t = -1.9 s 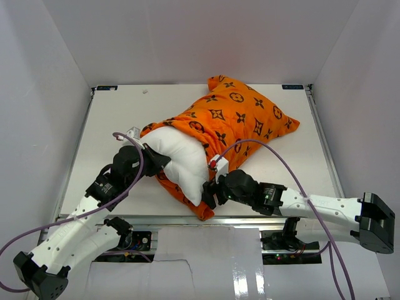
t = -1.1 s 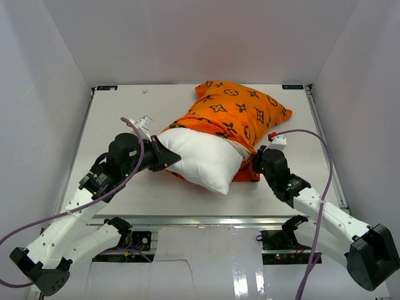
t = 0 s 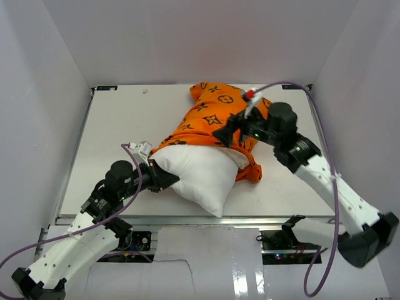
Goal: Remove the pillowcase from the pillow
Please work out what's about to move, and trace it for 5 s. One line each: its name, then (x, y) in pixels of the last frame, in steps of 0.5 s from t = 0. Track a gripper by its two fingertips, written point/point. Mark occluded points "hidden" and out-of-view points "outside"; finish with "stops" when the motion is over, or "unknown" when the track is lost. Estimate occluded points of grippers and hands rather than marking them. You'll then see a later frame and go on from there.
white pillow: (214, 147) (213, 147) (202, 152) (196, 159) (198, 160) (199, 159) (200, 154) (203, 148) (205, 143) (203, 144) (202, 151)
orange patterned pillowcase: (224, 123) (225, 124) (223, 136) (227, 145) (229, 145) (228, 143) (229, 139) (230, 133) (231, 127) stops
robot's left gripper: (178, 177)/(178, 177) (178, 179)/(178, 179) (166, 169)/(166, 169) (141, 171)/(141, 171) (143, 171)/(143, 171) (146, 169)/(146, 169) (153, 161)/(153, 161) (158, 158)/(158, 158) (161, 156)/(161, 156) (153, 146)/(153, 146) (156, 162)/(156, 162)
robot's right gripper: (213, 133)/(227, 120) (178, 144)/(188, 130) (193, 111)/(193, 111) (216, 110)/(216, 110) (222, 86)/(240, 85) (232, 161)/(248, 158) (222, 138)/(238, 132) (222, 168)/(234, 158) (221, 170)/(230, 165) (250, 152)/(251, 152) (258, 147)/(263, 149)

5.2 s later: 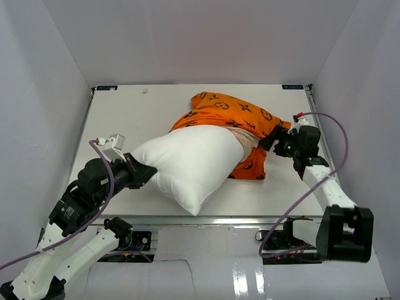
white pillow: (202, 154) (202, 159) (202, 159) (190, 155) (177, 160) (175, 166) (187, 159) (189, 155) (187, 153) (188, 158) (192, 163)
orange patterned pillowcase: (233, 127) (230, 129) (231, 131) (232, 137) (239, 146) (231, 148) (235, 144) (241, 140) (242, 140) (243, 141) (245, 140)
robot's left gripper: (156, 168)/(156, 168) (165, 177)/(165, 177) (166, 178)/(166, 178) (151, 159)/(151, 159) (126, 167)/(126, 167) (132, 173)/(132, 173) (148, 164)/(148, 164) (151, 159)/(151, 159) (148, 146)/(148, 146) (134, 155)/(134, 155) (143, 170)/(143, 170)
robot's right gripper: (260, 141)/(274, 145) (231, 125)/(248, 117) (197, 125)/(211, 114) (214, 101)/(214, 101) (242, 103)/(242, 103) (241, 82)/(258, 83) (222, 167)/(235, 155) (233, 176)/(250, 170) (249, 168)/(249, 168) (273, 155)/(273, 156) (280, 134)/(295, 140)

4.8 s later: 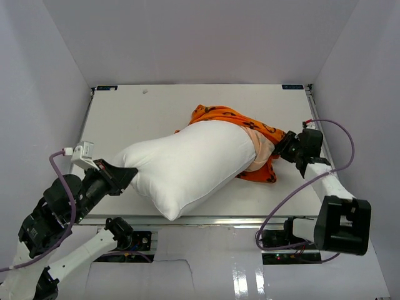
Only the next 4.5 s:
white pillow: (190, 164) (194, 163) (193, 160) (186, 156) (164, 155) (140, 146) (164, 131) (168, 131) stops
orange patterned pillowcase: (244, 141) (247, 138) (247, 136) (244, 136) (254, 143) (269, 138) (262, 139) stops
robot's left gripper: (136, 167)/(136, 167) (148, 174)/(148, 174) (152, 176)/(152, 176) (138, 161)/(138, 161) (105, 160)/(105, 160) (93, 159)/(93, 159) (145, 162)/(145, 162) (144, 172)/(158, 165) (169, 167)/(185, 167) (178, 173)/(190, 178)
robot's right gripper: (273, 148)/(279, 151) (257, 119)/(276, 118) (227, 105)/(244, 97) (234, 96)/(234, 96) (279, 104)/(279, 104) (291, 95)/(291, 95) (250, 118)/(256, 120) (234, 120)/(252, 120) (231, 152)/(249, 148) (239, 165)/(257, 160)

